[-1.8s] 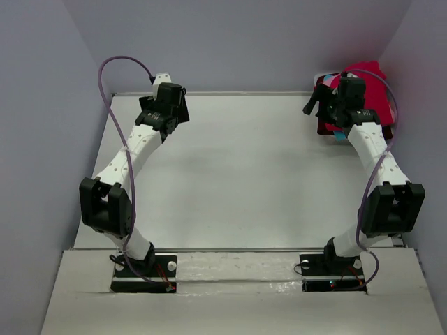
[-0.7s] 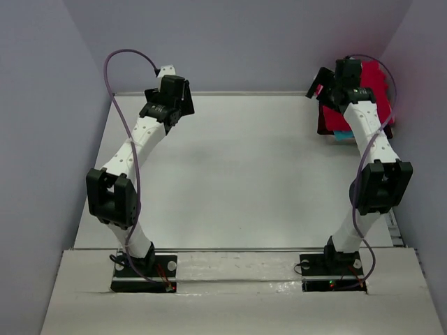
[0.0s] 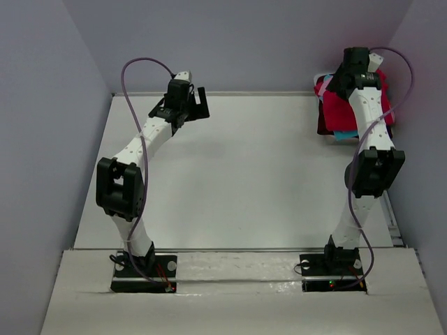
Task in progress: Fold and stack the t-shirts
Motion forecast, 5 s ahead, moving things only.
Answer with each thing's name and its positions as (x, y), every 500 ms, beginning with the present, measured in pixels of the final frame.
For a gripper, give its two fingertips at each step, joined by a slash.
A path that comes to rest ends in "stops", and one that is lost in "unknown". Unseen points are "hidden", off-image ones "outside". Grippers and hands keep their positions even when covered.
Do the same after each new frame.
red t-shirt: (358, 98) (358, 98) (356, 96) (345, 104) (307, 127) (245, 146) (246, 167) stops
robot's left gripper: (186, 114)/(207, 111) (191, 118)/(211, 115) (191, 118)/(210, 115) (186, 124)/(205, 122) (178, 112)/(199, 109) (175, 117)/(197, 114) (174, 120)/(196, 117) (180, 150)/(200, 146) (184, 157)/(204, 151) (178, 146)/(198, 139) (166, 126)/(185, 117)
robot's right gripper: (338, 91)/(357, 102) (340, 112)/(355, 120) (343, 112)/(343, 112) (322, 98)/(322, 98) (295, 105)/(295, 105) (274, 106)/(274, 106) (256, 133)/(272, 133) (225, 163)/(238, 162) (216, 164)/(229, 163) (210, 174)/(222, 172) (213, 176)/(224, 173)

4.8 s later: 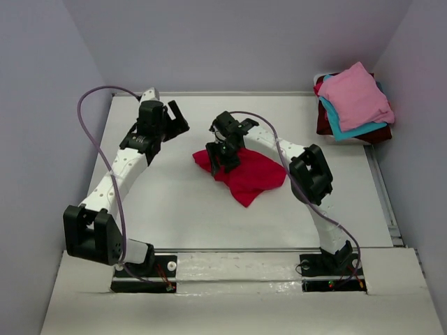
red t-shirt: (246, 167) (246, 167) (246, 167) (244, 170) (243, 167) (240, 156) (243, 148) (250, 147) (248, 165) (240, 174) (240, 174)
robot's left gripper: (167, 131)/(186, 122) (163, 114)/(183, 105) (162, 111)/(181, 102) (161, 111)/(180, 101) (162, 120)/(181, 111) (165, 129)/(184, 120) (166, 132)/(184, 123) (166, 133)/(184, 124) stops
robot's right gripper: (212, 175)/(224, 172) (216, 176)/(223, 174) (216, 180)/(225, 178) (222, 180)/(222, 180) (218, 161)/(218, 161) (225, 125)/(225, 125) (247, 88)/(247, 88) (260, 72)/(261, 72) (229, 116)/(231, 116) (224, 115)/(241, 113) (227, 163)/(238, 161)

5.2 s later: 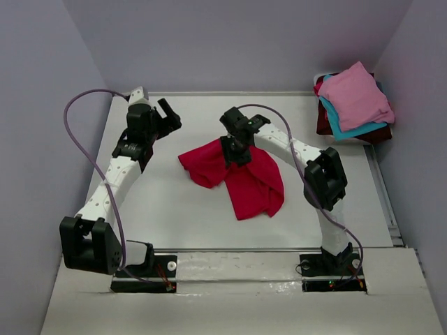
red t-shirt: (240, 174) (240, 174) (240, 173) (240, 170) (241, 163) (243, 163) (249, 160) (255, 157) stops
robot's left gripper: (158, 126)/(177, 117) (150, 119)/(170, 110) (150, 121)/(170, 112) (154, 129)/(173, 120) (170, 135)/(189, 128) (182, 151)/(200, 144) (191, 159)/(207, 151) (204, 164)/(220, 157) (212, 161)/(227, 155) (215, 162)/(223, 158) (216, 163)/(222, 161)
robot's right gripper: (226, 168)/(237, 166) (222, 171)/(232, 170) (223, 164)/(223, 164) (225, 121)/(225, 121) (247, 102)/(247, 102) (253, 102)/(253, 102) (268, 91)/(268, 91) (272, 91)/(272, 91) (273, 93)/(273, 93) stops

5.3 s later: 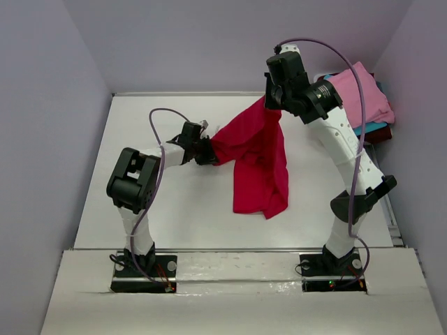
red t-shirt: (256, 158) (255, 153) (250, 147) (246, 141) (236, 144) (235, 145) (233, 144) (236, 151) (243, 159) stops
robot's left gripper: (219, 161)/(219, 161) (208, 154)/(208, 154) (188, 124)/(188, 124) (169, 113)/(169, 113) (142, 104)/(142, 104) (147, 101)/(147, 101) (148, 87)/(148, 87) (180, 82)/(180, 82) (180, 114)/(180, 114) (186, 110)/(186, 110) (175, 107)/(193, 100)
robot's right gripper: (272, 97)/(272, 97) (274, 95)/(274, 95) (278, 88)/(278, 88) (301, 88)/(301, 88) (318, 92)/(318, 92) (335, 89)/(335, 89) (323, 85)/(323, 85) (297, 83)/(297, 83) (289, 97)/(289, 97) (277, 97)/(277, 97) (281, 95)/(288, 97)

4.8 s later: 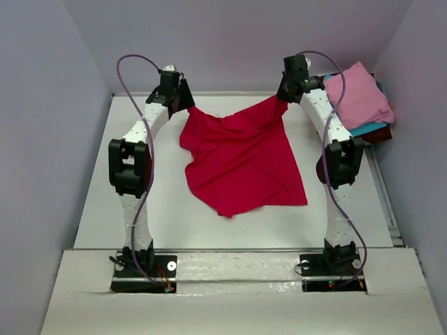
robot's left gripper: (177, 107)/(191, 102) (176, 111)/(196, 104) (197, 149)/(217, 147) (205, 170)/(226, 169) (204, 187)/(225, 187) (201, 208)/(221, 207) (216, 214)/(233, 210) (220, 214)/(235, 211) (221, 212)/(234, 209) (223, 212)/(229, 211) (225, 210)/(225, 210)
robot's right gripper: (283, 97)/(283, 97) (272, 95)/(292, 102) (267, 148)/(286, 154) (264, 177)/(283, 182) (265, 187)/(283, 193) (263, 188)/(281, 193) (263, 188)/(281, 193) (263, 189)/(281, 194) stops

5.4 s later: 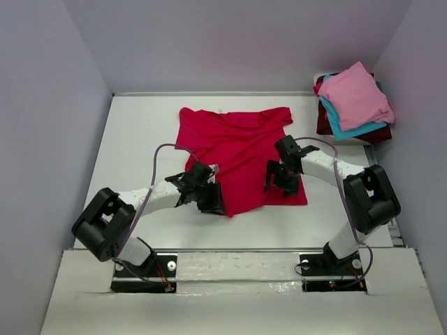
robot's left gripper: (220, 212)/(226, 211) (218, 211)/(229, 210) (220, 212)/(226, 212) (222, 213)/(222, 213) (218, 211)/(218, 211) (214, 211)/(214, 211) (212, 211)/(214, 211) (211, 210)/(217, 210) (211, 212)/(217, 212) (213, 212)/(213, 212) (209, 208)/(209, 208)
robot's right gripper: (264, 192)/(282, 196) (264, 192)/(281, 196) (265, 193)/(282, 197) (265, 194)/(282, 198) (274, 196)/(277, 197) stops

